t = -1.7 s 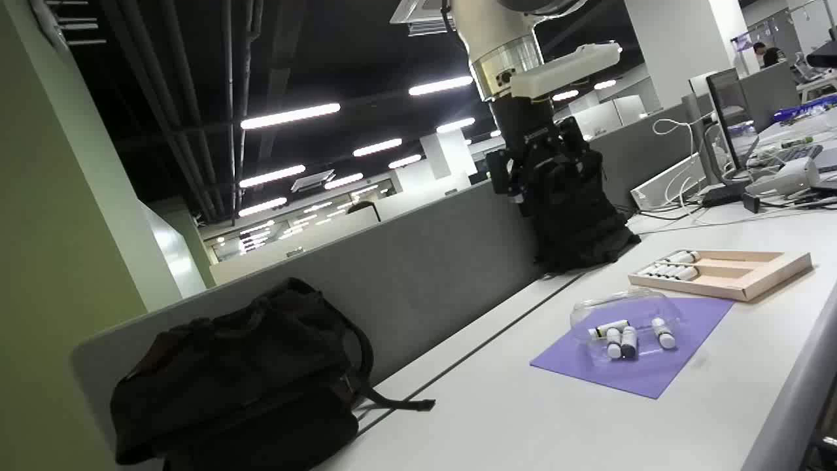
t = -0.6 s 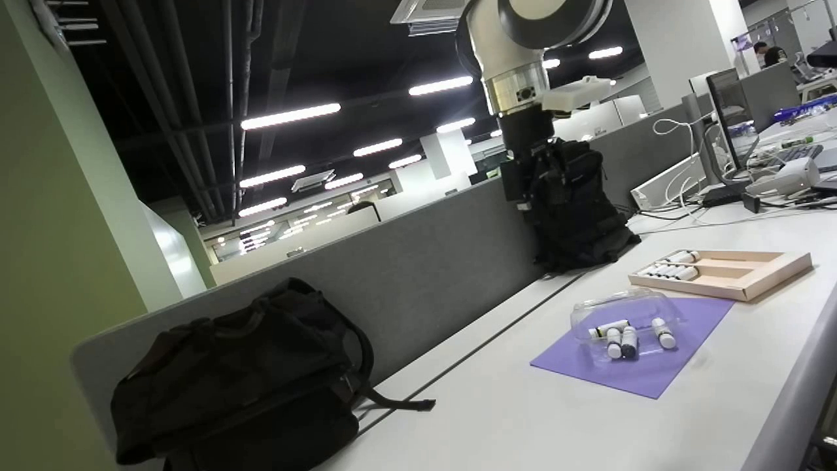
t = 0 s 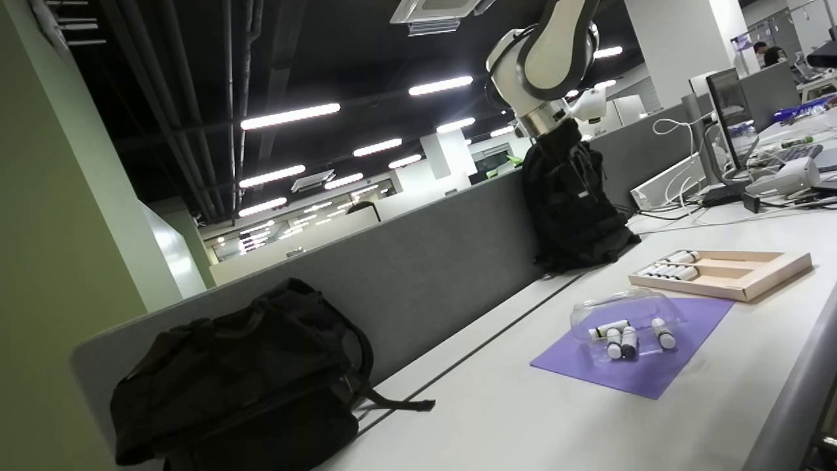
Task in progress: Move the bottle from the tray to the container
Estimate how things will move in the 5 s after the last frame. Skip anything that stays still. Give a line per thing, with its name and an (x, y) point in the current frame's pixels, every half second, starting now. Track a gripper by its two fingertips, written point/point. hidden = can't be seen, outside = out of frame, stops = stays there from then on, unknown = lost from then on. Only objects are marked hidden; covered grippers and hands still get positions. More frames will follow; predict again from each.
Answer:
gripper: (592, 184)/(590, 203) (588, 184)/(587, 203) (608, 196)/(622, 210) (637, 203)/(661, 211) (634, 206)/(658, 214) (646, 237)/(675, 246) (664, 259)/(696, 268) (674, 269)/(705, 280) (677, 271)/(707, 282) (683, 276)/(711, 287) (654, 263)/(679, 269)

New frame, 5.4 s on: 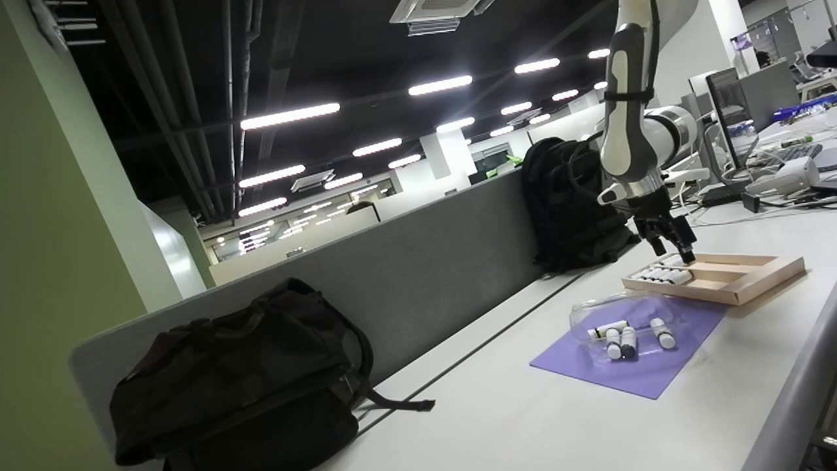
small white bottle: (672, 276) (672, 276) (672, 276) (672, 276) (672, 276) (672, 276) (672, 277) (673, 277) (687, 277) (666, 262) (629, 246)
gripper: (662, 255)/(689, 261) (676, 265)/(709, 274) (666, 271)/(699, 280) (671, 274)/(704, 281) (670, 273)/(702, 280) (671, 275)/(701, 284) (672, 280)/(700, 289) (675, 286)/(704, 295) (688, 284)/(702, 290) (691, 274)/(699, 278) (633, 242)/(640, 245)

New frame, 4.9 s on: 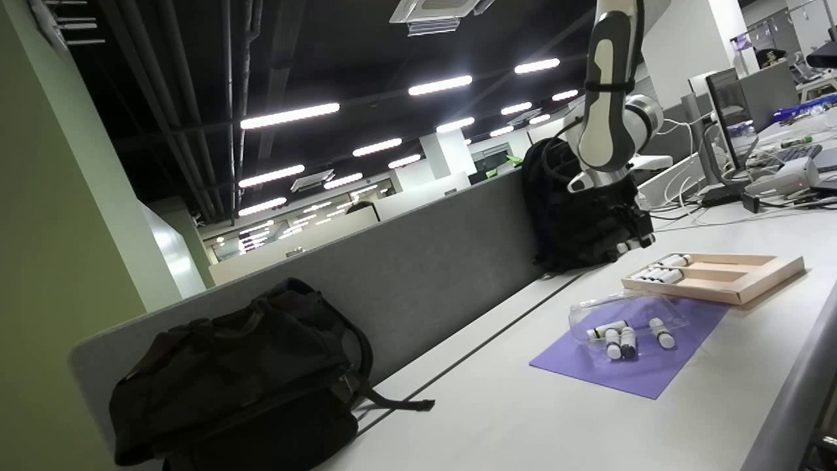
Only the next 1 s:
small white bottle: (634, 243) (594, 266) (598, 293)
gripper: (640, 243)/(647, 246) (595, 267)/(603, 269) (602, 295)/(610, 296)

